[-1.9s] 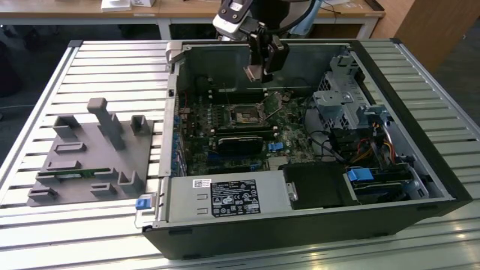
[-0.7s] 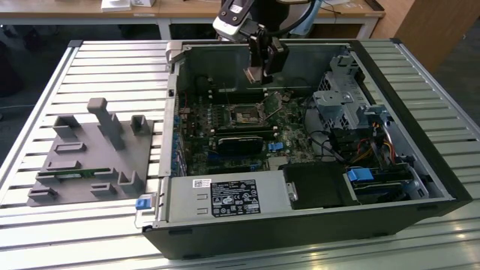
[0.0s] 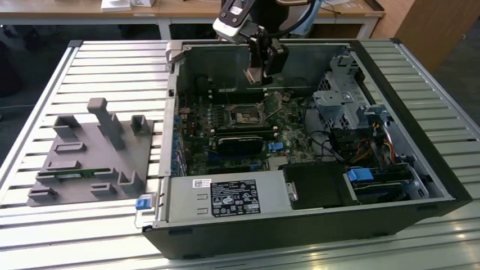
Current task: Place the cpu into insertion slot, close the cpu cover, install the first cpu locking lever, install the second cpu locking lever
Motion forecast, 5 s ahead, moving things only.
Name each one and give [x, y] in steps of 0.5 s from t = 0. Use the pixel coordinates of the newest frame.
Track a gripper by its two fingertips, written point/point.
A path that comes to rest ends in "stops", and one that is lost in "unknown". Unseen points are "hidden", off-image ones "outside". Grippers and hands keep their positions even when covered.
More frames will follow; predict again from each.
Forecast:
silver cpu chip: [254, 75] [254, 75] [254, 76] [254, 77] [254, 78] [254, 79] [253, 79] [253, 82] [253, 84] stops
gripper: [264, 90]/[256, 76] [264, 91]/[256, 76] [264, 91]/[256, 77] [264, 92]/[256, 77] [264, 92]/[255, 78] [264, 93]/[255, 79] [263, 95]/[255, 80] [263, 96]/[255, 82] [263, 99]/[255, 85] [262, 101]/[255, 87] [261, 103]/[256, 88]

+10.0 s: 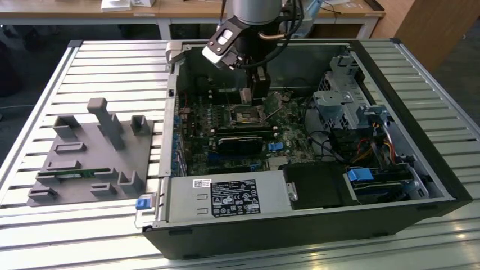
silver cpu chip: [249, 95] [249, 97] [248, 98] [248, 99] [248, 100] [247, 102] [247, 103] [247, 104] [247, 105] stops
gripper: [255, 110]/[252, 95] [255, 112]/[251, 97] [254, 113]/[250, 99] [253, 114]/[250, 99] [253, 115]/[249, 101] [252, 116]/[249, 102] [252, 116]/[248, 103] [251, 118]/[248, 104] [251, 119]/[248, 105] stops

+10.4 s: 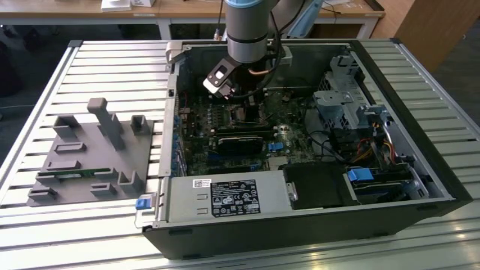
gripper: [249, 127]/[245, 112] [248, 127]/[245, 112] [249, 123]/[246, 110] [248, 120]/[246, 112] [247, 117]/[247, 115] [247, 115]/[247, 114] [247, 114]/[247, 114] [248, 113]/[247, 113] [248, 112]/[248, 111] [248, 109]/[248, 108] [248, 106]/[248, 105]

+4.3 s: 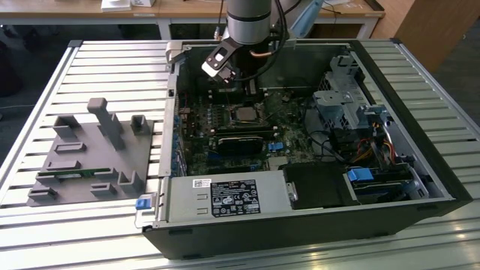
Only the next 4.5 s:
gripper: [248, 110]/[248, 110] [248, 107]/[248, 107] [248, 106]/[248, 105] [249, 108]/[249, 107] [250, 108]/[249, 108] [250, 106]/[249, 105] [249, 103]/[249, 102] [250, 102]/[249, 101] [250, 100]/[250, 99] [253, 100]/[253, 99]

